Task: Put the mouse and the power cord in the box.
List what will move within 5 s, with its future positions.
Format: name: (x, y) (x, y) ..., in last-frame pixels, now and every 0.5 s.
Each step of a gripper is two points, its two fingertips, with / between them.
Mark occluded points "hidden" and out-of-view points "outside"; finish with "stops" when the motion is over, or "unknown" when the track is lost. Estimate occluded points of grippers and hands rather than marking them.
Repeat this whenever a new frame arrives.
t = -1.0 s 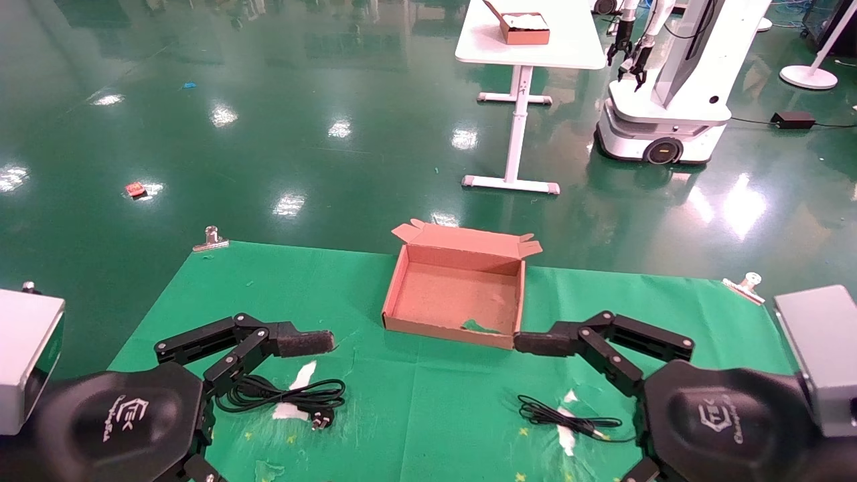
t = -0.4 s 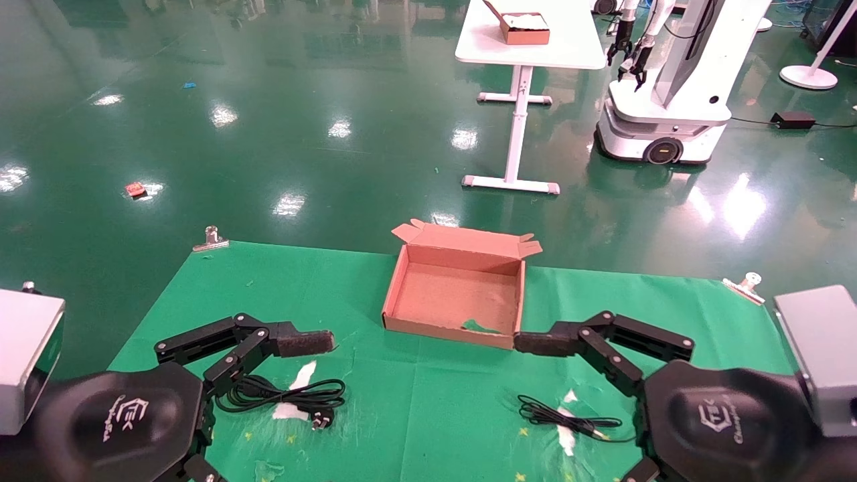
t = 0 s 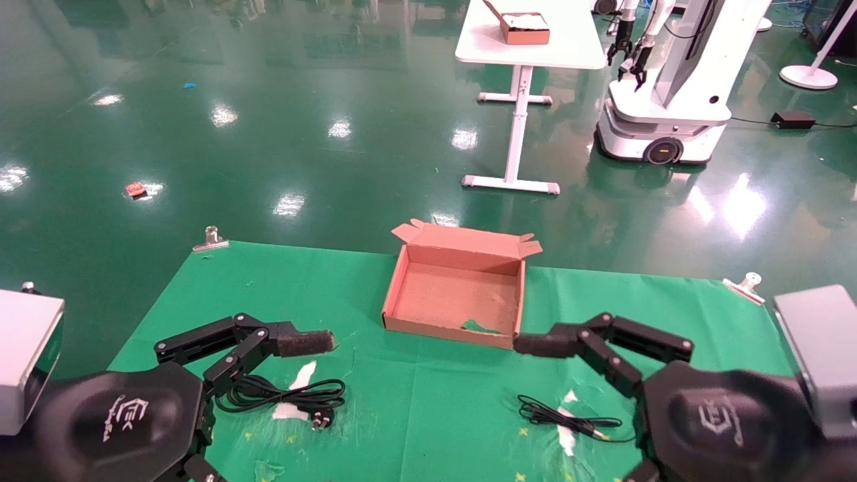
black bundled power cord: (281, 398) (281, 398) (281, 398) (281, 398) (281, 398) (281, 397) (282, 396) (285, 392) (284, 364) (334, 208) (377, 76)
black wired mouse: (632, 420) (632, 420) (632, 420) (632, 420) (632, 420) (632, 420) (632, 420) (632, 419) (634, 406) (554, 297) (462, 230)
robot's left gripper: (325, 478)/(323, 362) (330, 446)/(326, 363) (311, 428)/(313, 369) (293, 425)/(299, 372) (280, 416)/(287, 365) (280, 413)/(287, 365) (285, 406)/(289, 373) (289, 396)/(290, 383) (294, 367)/(294, 361) (337, 214)/(332, 211) (376, 81)/(370, 79)
robot's right gripper: (525, 459)/(532, 346) (550, 450)/(556, 365) (594, 443)/(595, 381) (595, 438)/(590, 382) (590, 436)/(583, 382) (588, 434)/(582, 384) (584, 426)/(579, 392) (580, 415)/(579, 403) (588, 385)/(588, 380) (603, 248)/(604, 243) (483, 203)/(485, 199)

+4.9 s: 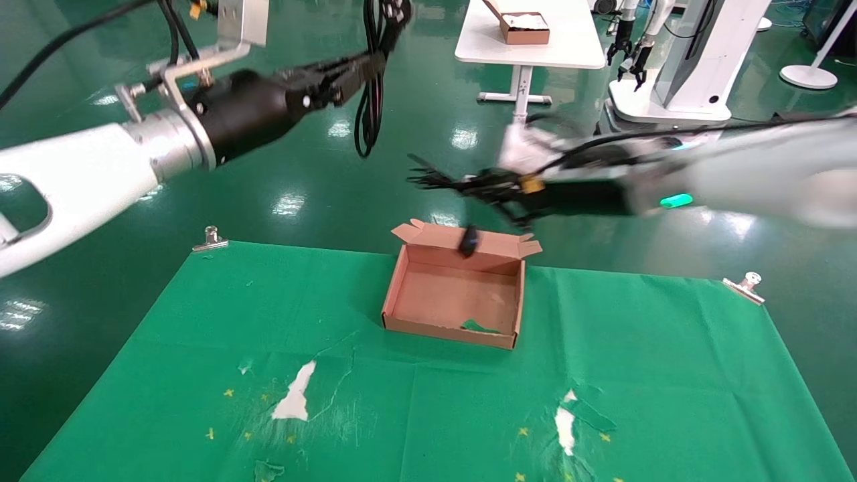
black bundled power cord: (379, 64) (369, 123) (403, 162) (454, 239) (475, 261) (475, 250) (459, 307) stops
black wired mouse: (465, 218) (449, 276) (449, 291) (451, 292) (451, 293) (453, 293) (444, 289) stops
robot's left gripper: (374, 92)/(368, 90) (372, 124)/(367, 120) (405, 173)/(401, 168) (455, 237)/(451, 231) (476, 261)/(473, 255) (483, 252)/(479, 245) (481, 262)/(472, 247) (467, 287)/(445, 254) (434, 314)/(407, 263) (381, 374)/(362, 296) outside/(321, 363)
robot's right gripper: (498, 195)/(499, 191) (471, 247)/(473, 244) (487, 248)/(491, 242) (582, 160)/(595, 136) (639, 133)/(662, 78) (643, 137)/(669, 72) (628, 145)/(655, 81) (588, 176)/(618, 115) (558, 225)/(587, 162) (534, 317)/(555, 240) (522, 465)/(529, 348)

